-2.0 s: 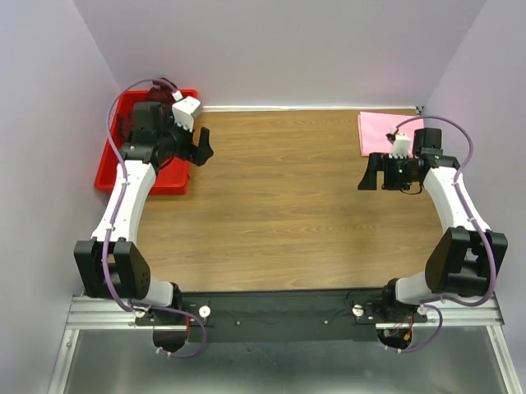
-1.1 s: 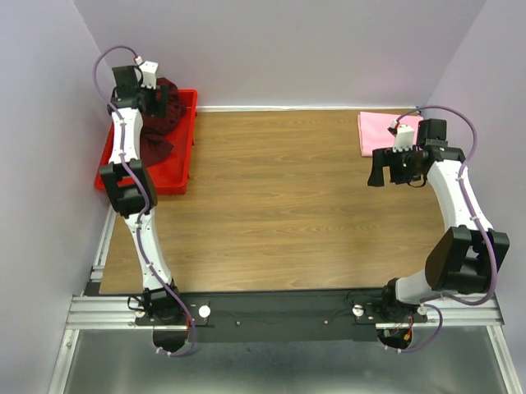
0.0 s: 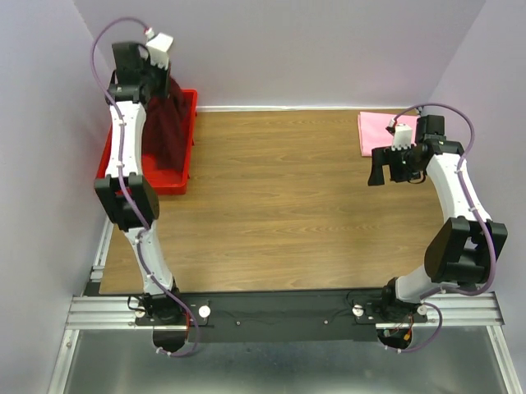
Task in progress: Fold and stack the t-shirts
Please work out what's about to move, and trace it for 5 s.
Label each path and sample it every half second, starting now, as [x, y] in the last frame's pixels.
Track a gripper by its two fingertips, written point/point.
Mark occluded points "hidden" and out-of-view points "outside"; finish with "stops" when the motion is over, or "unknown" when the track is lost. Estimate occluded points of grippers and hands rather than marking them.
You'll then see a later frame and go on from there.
maroon t-shirt: [159, 125] [299, 102] [311, 238] [311, 238] [311, 238] [306, 230] [295, 209] [291, 204] [291, 204] [291, 204] [286, 204]
robot's left gripper: [169, 83]/[169, 83] [240, 47]/[244, 52] [204, 164]/[219, 177] [254, 225]/[251, 246] [259, 229]/[257, 251] [269, 238]/[269, 241] [242, 185]/[242, 185] [235, 169]/[239, 180] [237, 191]/[242, 204] [240, 200]/[244, 214] [254, 236]/[254, 249]
robot's right gripper: [369, 183]/[393, 180] [366, 184]/[389, 181] [367, 205]/[389, 200] [357, 230]/[374, 221] [353, 232]/[363, 227] [359, 226]/[359, 226] [379, 190]/[379, 190] [367, 183]/[379, 177] [339, 241]/[344, 234] [346, 247]/[351, 239] [348, 227]/[348, 227]

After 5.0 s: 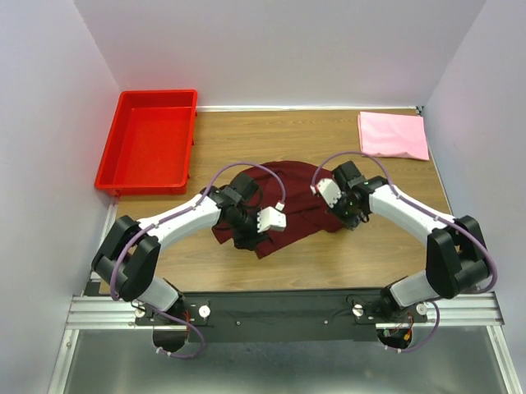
robot's left gripper: [254, 236]/[254, 249] [266, 241]/[264, 255] [268, 245]/[267, 254] [269, 243]/[267, 255] [270, 246]/[269, 253] [269, 250]/[268, 252] [246, 216]/[246, 216] [239, 220]/[240, 226] [241, 216]/[243, 224] [246, 216]/[246, 216] [232, 148]/[232, 148]
robot's right gripper: [348, 227]/[348, 227] [347, 217]/[347, 217] [348, 217]/[348, 217] [348, 217]/[348, 217] [348, 217]/[348, 217] [348, 217]/[348, 217] [350, 220]/[350, 220] [351, 219]/[351, 219] [351, 220]/[351, 220] [355, 217]/[355, 217] [387, 160]/[387, 160]

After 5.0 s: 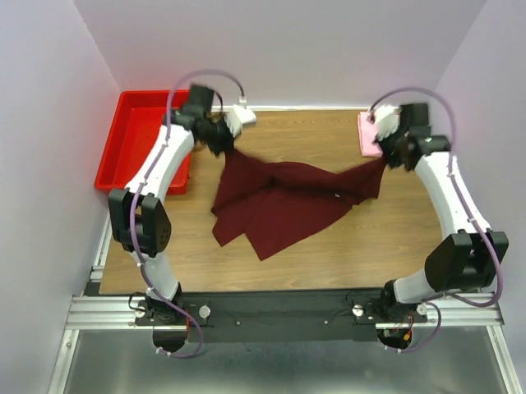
maroon t-shirt: [286, 199] [286, 135] [310, 120] [307, 124] [303, 80] [312, 112] [296, 188] [295, 196] [292, 196] [292, 193] [291, 191]
robot's left gripper: [232, 147]/[232, 147] [194, 70]/[194, 70] [159, 58]/[159, 58] [199, 47]/[199, 47] outside [211, 127]/[211, 127] [229, 228]/[229, 228] [225, 237]/[225, 238] [219, 241]/[219, 241] [215, 242]/[215, 242] [215, 234]/[215, 234]
robot's right gripper: [387, 160]/[387, 160] [446, 75]/[446, 75] outside [481, 20]/[481, 20] outside [425, 123]/[425, 123] [385, 227]/[385, 227] [379, 244]/[379, 244] [380, 205]/[380, 205] [378, 185]/[378, 185] [372, 171]/[372, 171]

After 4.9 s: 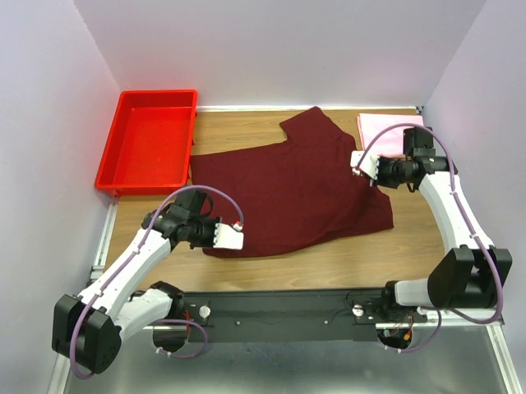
robot's left gripper: [215, 237]/[215, 237] [212, 233]/[212, 233] [207, 220]/[207, 220] [205, 215]/[205, 215] [205, 216]/[205, 216] [206, 217]/[206, 217] [205, 217]/[206, 218] [215, 196]/[219, 205] [217, 227]/[218, 231] [210, 221]/[212, 228] [234, 205]/[236, 213]
robot's right gripper: [372, 177]/[372, 177] [370, 166]/[370, 166] [371, 165]/[371, 165] [371, 164]/[371, 164] [368, 164]/[368, 164] [362, 165]/[362, 165] [363, 161]/[363, 160] [378, 182]/[387, 172] [378, 217]/[383, 213] [382, 237]/[387, 233] [350, 211]/[354, 207]

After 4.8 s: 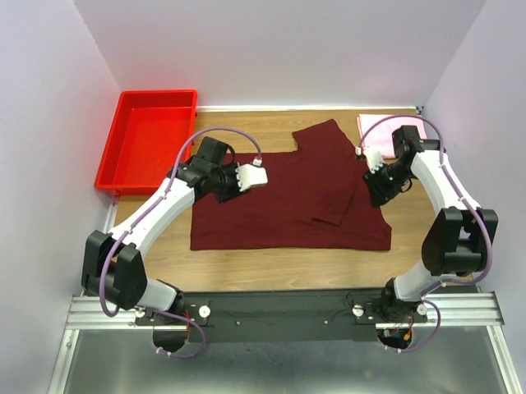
maroon t-shirt: [293, 196] [293, 196] [293, 196] [293, 196] [293, 196] [293, 197] [289, 201] [284, 207] [288, 210] [293, 212] [293, 212]
robot's left gripper: [236, 187]/[238, 196] [230, 216]/[233, 224] [230, 217]/[232, 224] [228, 217]/[231, 225] [224, 216]/[227, 223] [217, 213]/[221, 221] [207, 224]/[209, 230] [209, 215]/[211, 222] [212, 217]/[214, 223] [222, 205]/[225, 213] [214, 143]/[219, 151]
robot's right gripper: [371, 206]/[376, 202] [336, 223]/[339, 218] [336, 228]/[339, 223] [334, 214]/[334, 214] [318, 204]/[323, 197] [353, 207]/[361, 198] [361, 232]/[367, 225] [361, 234]/[366, 227] [371, 249]/[374, 244] [366, 225]/[375, 216] [357, 161]/[364, 158]

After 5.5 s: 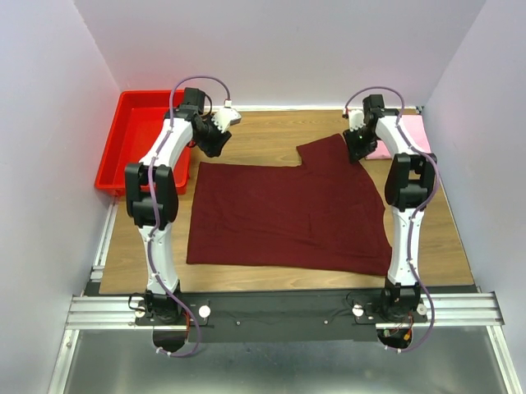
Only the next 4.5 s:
robot's left gripper: [211, 145]/[218, 154] [212, 152]/[216, 159] [206, 154]/[210, 162] [203, 158]/[206, 166] [202, 155]/[205, 164] [202, 150]/[205, 160] [202, 158]/[203, 160] [204, 161]/[204, 161] [203, 151]/[203, 151] [197, 160]/[197, 160]
robot's right gripper: [349, 162]/[356, 159] [351, 161]/[351, 161] [351, 160]/[351, 160] [353, 158]/[353, 158] [353, 155]/[353, 155] [353, 155]/[353, 155] [353, 155]/[353, 155] [355, 152]/[355, 152] [360, 145]/[360, 145] [368, 157]/[368, 157]

